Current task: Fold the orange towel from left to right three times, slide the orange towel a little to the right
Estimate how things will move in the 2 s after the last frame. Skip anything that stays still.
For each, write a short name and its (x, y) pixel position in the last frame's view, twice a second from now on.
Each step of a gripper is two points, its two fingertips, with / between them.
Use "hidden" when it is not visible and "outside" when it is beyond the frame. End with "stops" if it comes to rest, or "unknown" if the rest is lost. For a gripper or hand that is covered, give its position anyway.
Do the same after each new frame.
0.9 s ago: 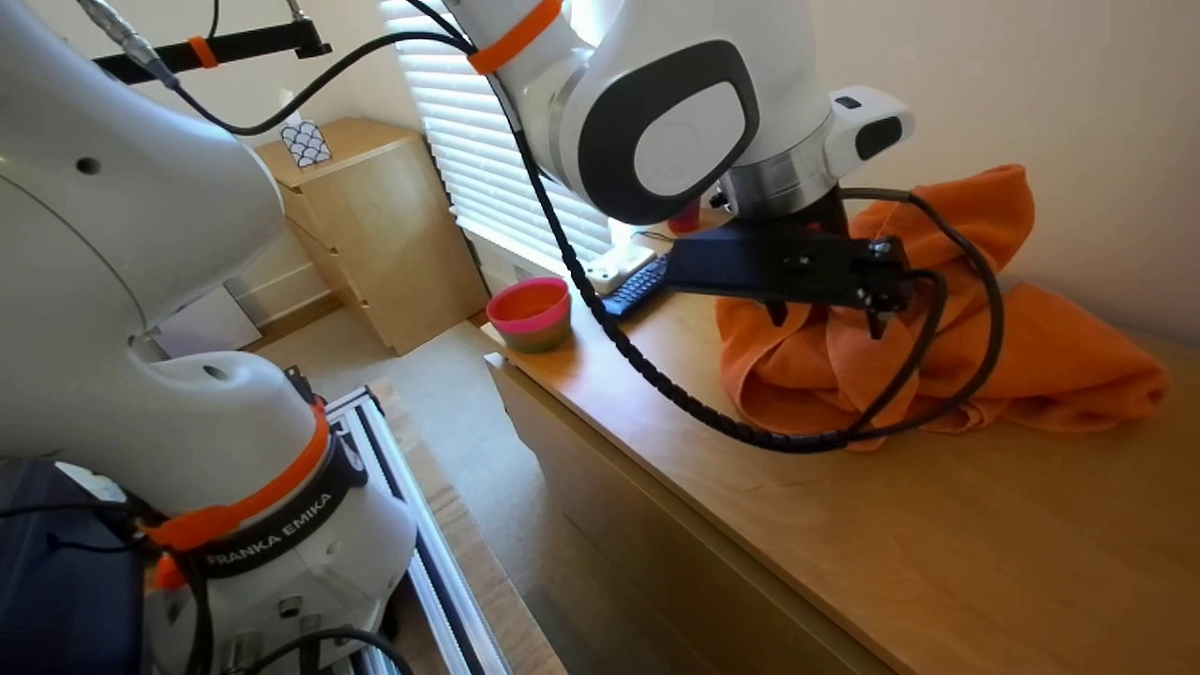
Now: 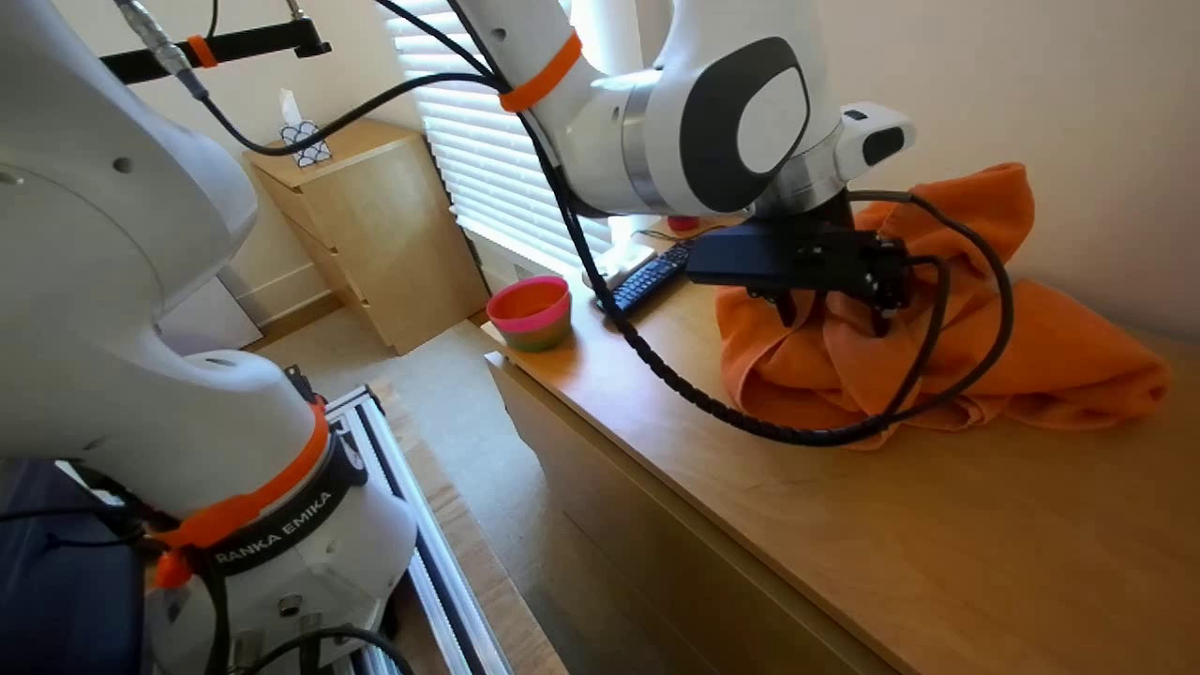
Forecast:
orange towel: (930, 326) (947, 338) (1056, 373) (1064, 391) (1071, 407)
gripper: (878, 330)/(792, 323) (899, 365)/(821, 356) (1082, 417)/(978, 409) (1121, 449)/(1008, 440) (1118, 322)/(984, 336)

